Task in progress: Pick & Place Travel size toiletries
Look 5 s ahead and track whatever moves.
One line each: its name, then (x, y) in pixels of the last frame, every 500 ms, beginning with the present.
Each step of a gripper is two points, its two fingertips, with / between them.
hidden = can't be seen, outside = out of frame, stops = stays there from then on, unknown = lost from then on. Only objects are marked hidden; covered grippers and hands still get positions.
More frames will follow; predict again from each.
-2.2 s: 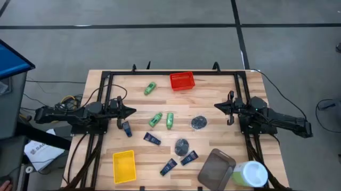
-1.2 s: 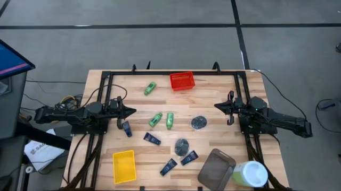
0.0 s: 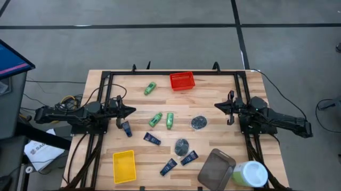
round dark plastic-wrapped packet: (199, 123) (199, 123) (199, 123) (199, 123) (199, 123) (199, 123) (199, 123) (199, 122) (196, 119) (185, 107) (177, 74)
robot's right gripper: (214, 104)/(214, 104) (224, 95)/(224, 95) (234, 74)/(237, 68) (206, 85)/(209, 76) (201, 113)/(200, 104) (197, 123)/(196, 116) (197, 122)/(197, 115) (198, 120)/(198, 115) (198, 117)/(198, 117) (184, 101)/(184, 101) (181, 70)/(181, 70)

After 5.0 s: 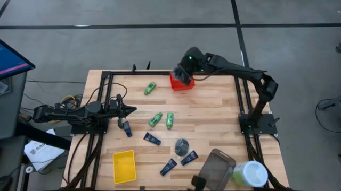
round dark plastic-wrapped packet: (177, 74) (179, 77) (181, 81) (182, 83) (182, 83) (182, 83) (182, 83) (182, 83) (182, 83) (182, 83) hidden
round dark plastic-wrapped packet: (182, 147) (182, 147) (182, 147) (182, 147) (182, 147) (182, 147) (182, 147) (182, 147) (180, 146) (179, 145) (173, 122)
robot's right gripper: (181, 70)/(181, 70) (183, 75)/(183, 75) (183, 75)/(185, 73) (183, 94)/(185, 88) (186, 123)/(186, 116) (182, 147)/(182, 138) (183, 148)/(183, 139) (182, 147)/(182, 139) (182, 144)/(182, 142) (182, 140)/(182, 140) (175, 123)/(175, 123)

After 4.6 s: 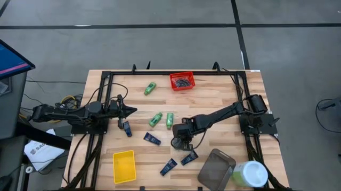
round dark plastic-wrapped packet: (178, 144) (172, 116) (172, 89) (177, 77) (180, 81) stops
robot's left gripper: (137, 109)/(138, 109) (137, 109)/(137, 109) (137, 109)/(137, 109) (137, 109)/(137, 109) (137, 109)/(137, 109) (137, 107)/(137, 109) (142, 105)/(143, 110) (156, 110)/(158, 113) (156, 114)/(159, 119) stops
robot's right gripper: (181, 138)/(181, 138) (174, 117)/(174, 117) (176, 78)/(176, 78) (183, 73)/(183, 73) (184, 80)/(184, 79) (177, 79)/(182, 75) (193, 68)/(196, 63) (242, 70)/(242, 64) (289, 79)/(288, 73) (299, 87)/(298, 81) (301, 84)/(300, 79)

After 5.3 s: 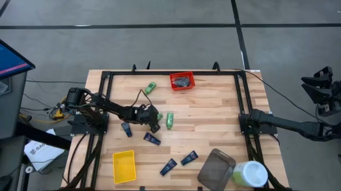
small green bottle: (156, 119) (154, 124) (138, 153) (126, 174) (123, 172) (123, 171) (123, 170) (123, 170) (124, 170) (125, 168) (126, 167)
robot's left gripper: (155, 117)/(158, 120) (158, 120)/(159, 124) (138, 155)/(134, 161) (128, 174)/(123, 180) (126, 169)/(120, 174) (125, 168)/(119, 171) (125, 167)/(118, 171) (125, 167)/(119, 171) (126, 167)/(118, 172) (142, 144)/(139, 155) (144, 91)/(149, 98)

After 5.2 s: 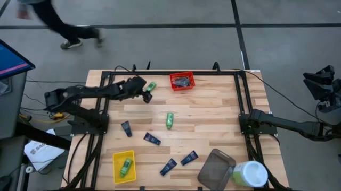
small green bottle: (150, 88) (150, 88) (151, 88) (152, 88) (152, 89) (153, 89) (146, 111) (130, 150) (119, 169) (122, 168) (126, 168)
robot's left gripper: (144, 86)/(150, 91) (148, 86)/(154, 92) (147, 86)/(153, 91) (147, 89)/(153, 94) (148, 90)/(152, 93) (151, 91)/(154, 93) (145, 108)/(147, 112) (125, 148)/(124, 154) (115, 164)/(112, 171) (122, 162)/(115, 167) (128, 158)/(121, 162)
robot's right gripper: (304, 79)/(303, 74) (304, 79)/(303, 74) (304, 79)/(303, 74) (309, 77)/(308, 72) (308, 77)/(307, 72) (308, 77)/(307, 72) (308, 77)/(308, 72) (311, 77)/(310, 71) (311, 77)/(310, 71) (311, 77)/(310, 71) (313, 76)/(313, 70)

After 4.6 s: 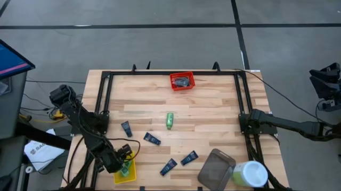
small green bottle: (123, 168) (127, 167) (131, 167) stops
small green bottle: (169, 120) (169, 120) (169, 120) (169, 120) (169, 120) (169, 120) (169, 120) (168, 120) (158, 131) (141, 148) (125, 165)
robot's left gripper: (123, 162)/(116, 166) (130, 155)/(123, 161) (148, 112)/(151, 123) (166, 107)/(172, 115) (167, 113)/(175, 118) (166, 112)/(174, 116) (165, 118)/(173, 122) (165, 118)/(170, 121) (167, 118)/(171, 121) (154, 140)/(153, 146) (128, 164)/(122, 169)

